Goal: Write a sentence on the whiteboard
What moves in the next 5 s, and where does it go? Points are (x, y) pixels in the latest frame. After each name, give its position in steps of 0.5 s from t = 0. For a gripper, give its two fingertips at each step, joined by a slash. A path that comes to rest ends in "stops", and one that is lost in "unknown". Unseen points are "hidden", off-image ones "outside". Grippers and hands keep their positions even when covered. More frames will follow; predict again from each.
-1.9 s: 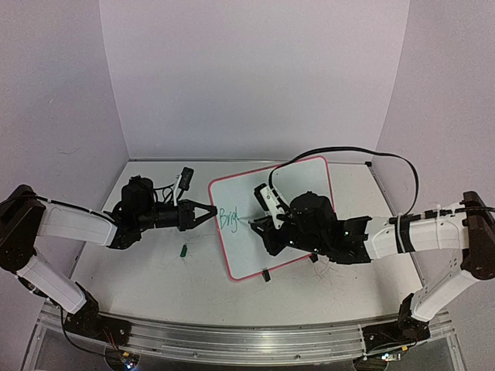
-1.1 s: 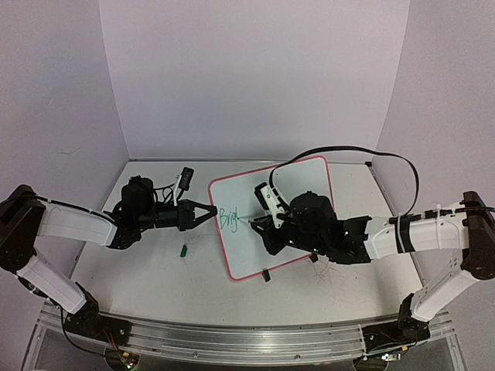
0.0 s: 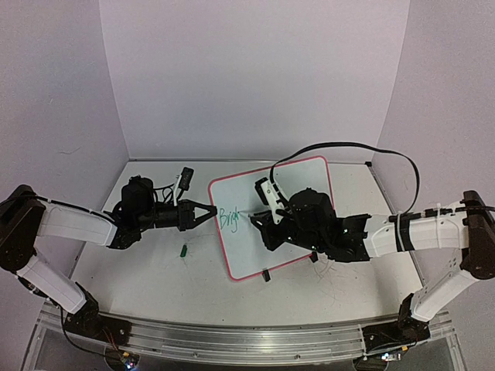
white marker with green tip: (253, 216) (255, 223) (258, 216) (260, 210) (255, 209) (255, 210) (258, 214) (260, 218) (262, 222) (257, 215) (254, 213)

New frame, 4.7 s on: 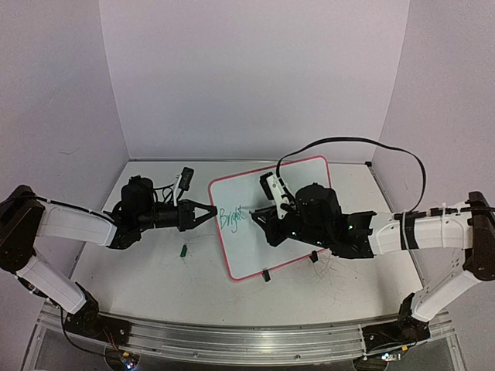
white marker with green tip: (254, 213) (254, 214) (256, 217) (258, 223) (259, 221) stops

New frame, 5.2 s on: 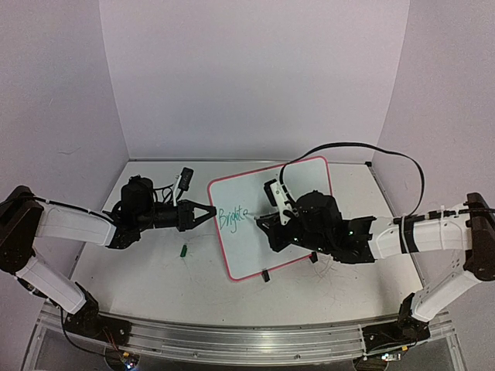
white marker with green tip: (259, 220) (264, 222) (265, 217) (263, 212) (264, 212) (264, 216) (265, 221) (265, 223) (265, 221) (264, 216) (280, 210)
robot's right gripper: (259, 221)/(261, 220) (263, 224)/(265, 223) (265, 217)/(267, 216) (263, 214)/(265, 213) (263, 215)/(265, 214) (264, 217)/(266, 216) (265, 224)/(267, 222) (264, 225)/(267, 224) (264, 223)/(266, 222) (264, 218)/(266, 217) (277, 212)/(279, 211)

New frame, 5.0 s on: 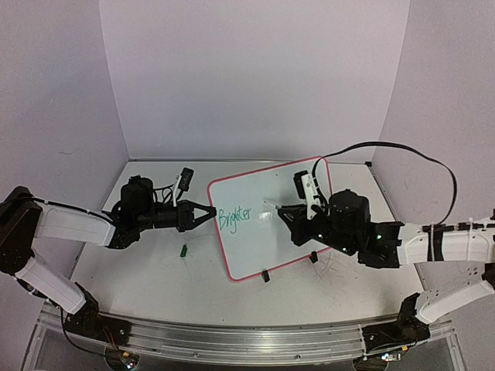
white marker with green tip: (282, 209) (288, 202) (279, 206) (275, 207) (278, 205) (279, 204) (273, 207) (271, 204) (272, 206) (272, 213) (273, 217)
robot's right gripper: (280, 211)/(282, 210) (284, 206)/(286, 204) (278, 213)/(280, 211) (273, 211)/(275, 210) (278, 207)/(280, 206) (279, 206)/(281, 205) (272, 208)/(274, 207) (270, 208)/(272, 206) (271, 209)/(273, 207) (272, 215)/(274, 214) (272, 220)/(274, 218)

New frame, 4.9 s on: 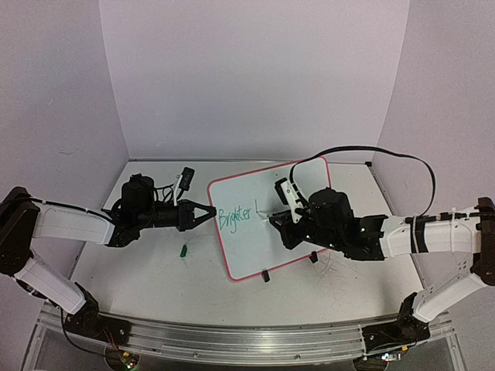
white marker with green tip: (273, 217) (272, 215) (271, 212) (271, 211) (269, 212) (281, 205) (277, 208) stops
robot's right gripper: (272, 219)/(274, 218) (273, 221)/(276, 220) (273, 216)/(275, 215) (269, 214)/(271, 213) (269, 214)/(271, 213) (281, 210)/(283, 209) (275, 212)/(277, 211) stops

